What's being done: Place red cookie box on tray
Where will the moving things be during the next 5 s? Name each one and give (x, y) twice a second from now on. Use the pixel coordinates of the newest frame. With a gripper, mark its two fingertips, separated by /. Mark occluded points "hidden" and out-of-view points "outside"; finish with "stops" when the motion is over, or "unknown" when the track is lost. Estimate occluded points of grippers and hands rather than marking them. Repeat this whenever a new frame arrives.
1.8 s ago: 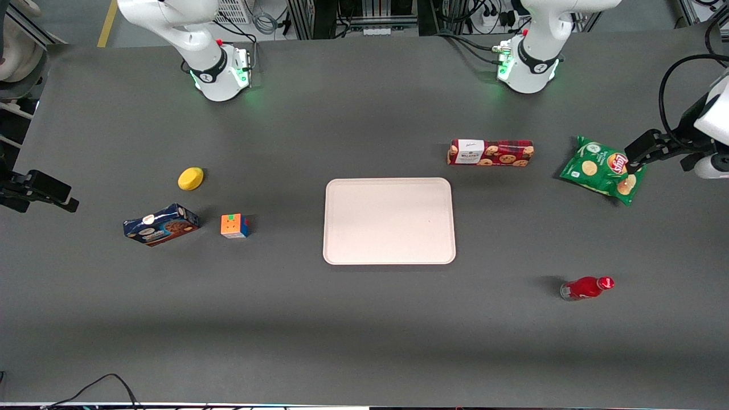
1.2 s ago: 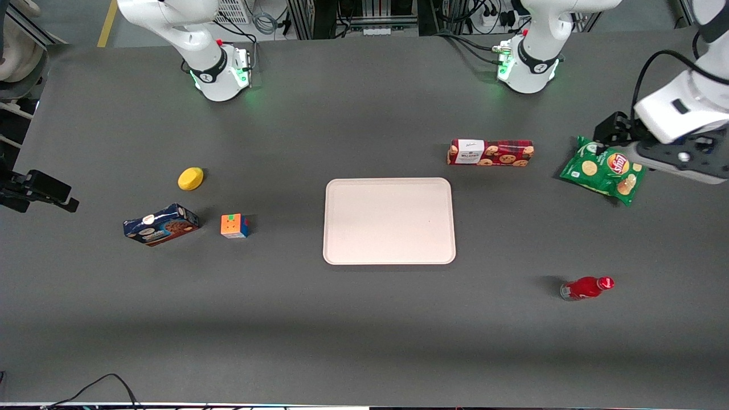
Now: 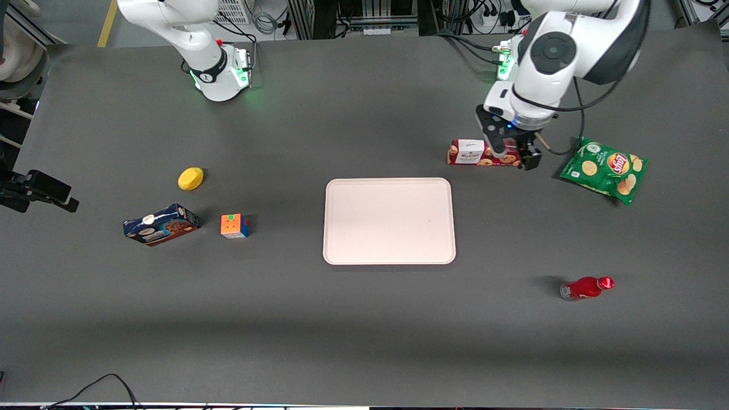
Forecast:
red cookie box: (491, 153) (491, 153) (491, 153) (491, 154) (491, 155) (490, 154) (490, 153) (489, 155) (475, 170) (460, 185) (453, 201)
gripper: (508, 137)/(523, 166) (494, 136)/(502, 164) (492, 139)/(499, 165) (485, 144)/(491, 169) (485, 146)/(491, 168) (485, 154)/(487, 161) (486, 158)/(486, 158) (486, 161)/(486, 161) (475, 177)/(475, 177) (461, 190)/(461, 190) (448, 203)/(448, 203)

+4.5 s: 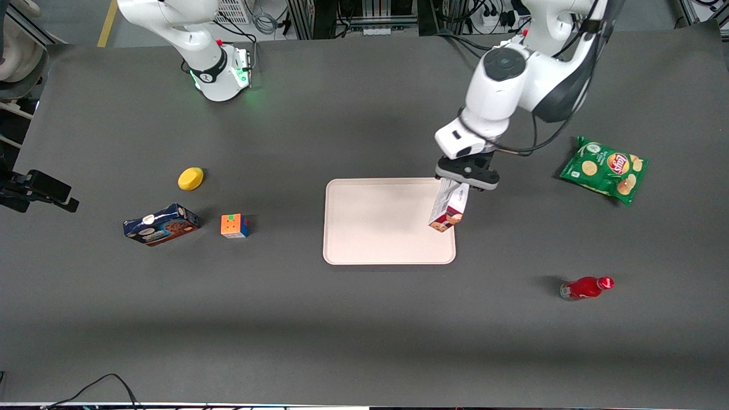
red cookie box: (459, 187) (453, 202) (448, 212) stops
gripper: (460, 191)/(460, 191) (448, 205)/(448, 205) (451, 216)/(451, 216) (450, 217)/(450, 217) (448, 218)/(450, 218) (434, 219)/(457, 219) (427, 227)/(460, 225) (444, 231)/(480, 232) (532, 208)/(577, 210) (606, 180)/(654, 177) (622, 173)/(672, 171)

